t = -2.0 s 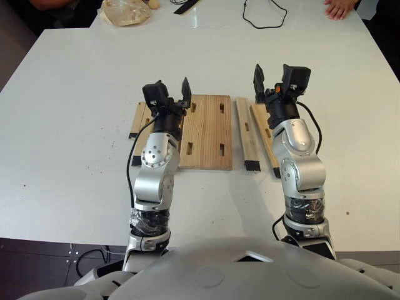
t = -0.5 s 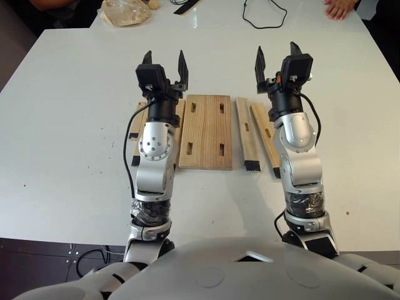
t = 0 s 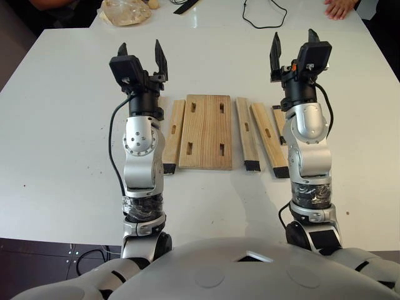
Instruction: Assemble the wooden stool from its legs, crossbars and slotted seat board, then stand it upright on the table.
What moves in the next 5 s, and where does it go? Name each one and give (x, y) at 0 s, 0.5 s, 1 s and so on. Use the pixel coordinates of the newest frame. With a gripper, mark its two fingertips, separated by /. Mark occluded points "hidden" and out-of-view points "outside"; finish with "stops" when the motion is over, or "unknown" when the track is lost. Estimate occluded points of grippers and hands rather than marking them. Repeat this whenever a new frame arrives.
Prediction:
short wooden crossbar: hidden hidden (138, 120) (138, 120) (138, 120) (138, 120) (137, 121) (136, 121) hidden (198, 13) (223, 24)
left gripper: (124, 43)/(157, 39) (126, 48)/(156, 44) (105, 109)/(127, 112) (116, 115)/(137, 120) (122, 121)/(141, 127) (118, 127)/(138, 131) (125, 130)/(141, 134) (122, 97)/(136, 99) (109, 16)/(125, 17) (170, 24)/(179, 29) (202, 47)/(208, 55)
right gripper: (276, 32)/(310, 29) (262, 28)/(294, 21) (254, 24)/(286, 17) (254, 25)/(286, 18) (255, 26)/(287, 20) (258, 28)/(289, 23) (259, 32)/(290, 27) (255, 28)/(285, 23) (242, 15)/(268, 11) outside (262, 0)/(278, 0)

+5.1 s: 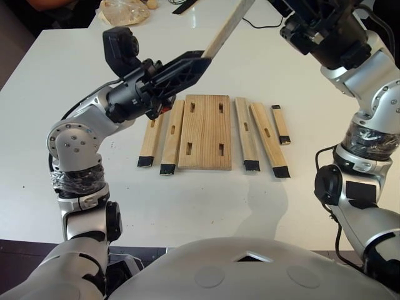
short wooden crossbar: (229, 26) (233, 32) (238, 37) (253, 55) (279, 106) (275, 109) (271, 112) (269, 116) (272, 119) (274, 122) (272, 123)
wooden leg with black tip: (269, 140) (269, 140) (269, 140) (269, 140) (269, 140) (266, 141) (264, 141) (262, 141) stops
left gripper: (206, 51)/(212, 59) (207, 57)/(213, 66) (205, 71)/(210, 79) (191, 94)/(196, 102) (176, 54)/(179, 60) (170, 55)/(173, 62) (164, 57)/(167, 64) (159, 59)/(162, 66) (158, 61)/(161, 68) (156, 65)/(159, 72) (154, 72)/(157, 78)
right gripper: (262, 0)/(278, 0) (263, 1)/(275, 0) (264, 1)/(273, 0) (264, 22)/(274, 18) (270, 102)/(272, 91) (267, 105)/(269, 94) (264, 109)/(266, 97) (262, 112)/(264, 100) (265, 115)/(267, 103) (266, 117)/(269, 106) (264, 119)/(267, 108)

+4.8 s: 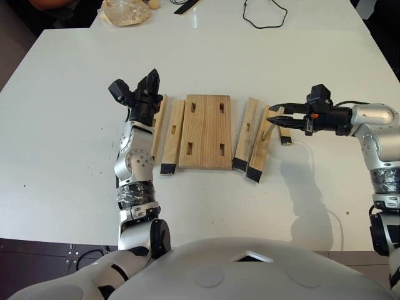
left gripper: (154, 69)/(158, 76) (152, 76)/(156, 82) (152, 73)/(156, 80) (152, 71)/(156, 78) (152, 73)/(156, 80) (150, 77)/(154, 84) (148, 84)/(152, 90) (150, 85)/(153, 91) (149, 87)/(152, 93) (136, 96)/(140, 102) (114, 104)/(118, 108)
right gripper: (266, 119)/(269, 108) (262, 119)/(264, 109) (264, 119)/(266, 108) (266, 118)/(268, 108) (268, 118)/(270, 107) (269, 118)/(272, 102) (257, 85)/(264, 66) (243, 72)/(254, 55) (241, 78)/(252, 62) (248, 73)/(260, 54) (254, 163)/(262, 149)

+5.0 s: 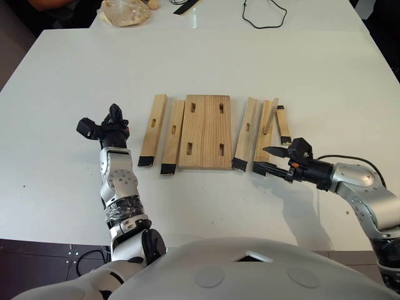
short wooden crossbar: (271, 117) (272, 117) (275, 116) (273, 116) (270, 116) (267, 115) (267, 113) (269, 112) (265, 114) (278, 46) (279, 9)
wooden leg with black tip: (264, 138) (265, 138) (265, 137) (265, 137) (265, 137) (263, 136) (262, 134) (262, 134) (260, 135) (259, 72) (261, 31)
left gripper: (114, 104)/(118, 108) (111, 101)/(116, 106) (112, 105)/(117, 110) (112, 108)/(116, 112) (110, 111)/(114, 116) (109, 110)/(113, 115) (111, 103)/(115, 107) (111, 105)/(116, 109) (111, 104)/(116, 108) (117, 66)/(120, 72) (126, 26)/(129, 34)
right gripper: (254, 163)/(262, 149) (255, 139)/(267, 128) (265, 148)/(275, 135) (264, 144)/(279, 131) (257, 149)/(275, 138) (257, 154)/(274, 144) (261, 151)/(277, 143) (257, 151)/(274, 144) (260, 151)/(275, 146) (261, 91)/(275, 91) (263, 52)/(276, 55)

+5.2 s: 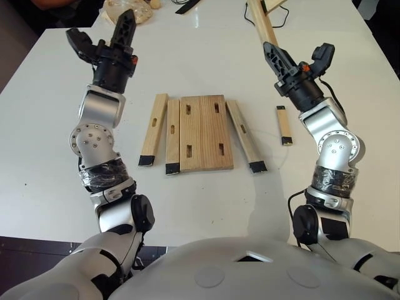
short wooden crossbar: (276, 2) hidden hidden hidden hidden hidden (247, 3) (234, 2) hidden hidden (205, 30)
wooden leg with black tip: (262, 20) (295, 4) (290, 2) (288, 3) (271, 14) (250, 27) (234, 32) (227, 26) (226, 21) (220, 21) (182, 46)
left gripper: (131, 9)/(134, 17) (165, 2)/(186, 3) outside outside outside outside (211, 0)/(211, 11) (202, 0)/(201, 7) (197, 0)/(196, 5) (197, 0)/(194, 7) (182, 34)/(177, 32)
right gripper: (264, 43)/(276, 46) (291, 10)/(303, 11) (290, 5)/(306, 5) (289, 2)/(307, 2) (282, 26)/(298, 21) (272, 56)/(286, 44) (265, 74)/(278, 57) (263, 73)/(277, 53) (265, 64)/(282, 52) (266, 67)/(282, 59) (266, 92)/(279, 77)

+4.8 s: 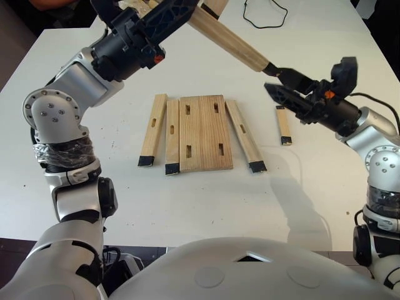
short wooden crossbar: (216, 4) (188, 71) (192, 89) (196, 108) (200, 127) (205, 133) (209, 140) (211, 142) stops
wooden leg with black tip: (152, 131) (152, 131) (152, 131) (152, 131) (152, 131) (152, 131) (152, 131) (152, 131) (153, 131) (146, 125) (131, 42)
wooden leg with black tip: (209, 26) (140, 76) (146, 91) (153, 107) (159, 122) (163, 129) (168, 136) stops
left gripper: (199, 0)/(193, 9) (157, 84)/(154, 66) (164, 100)/(161, 82) (170, 116)/(168, 99) (176, 133)/(176, 115) (163, 133)/(161, 115) (151, 134)/(146, 115) (159, 144)/(145, 131) (159, 146)/(142, 138) (152, 144)/(136, 139) (139, 50)/(129, 49)
right gripper: (264, 84)/(277, 68) (267, 103)/(283, 91) (271, 95)/(287, 84) (274, 87)/(290, 78) (277, 79)/(294, 71) (284, 79)/(301, 73) (290, 79)/(308, 75) (305, 72)/(324, 72) (303, 77)/(322, 77) (306, 71)/(324, 72) (292, 36)/(309, 36)

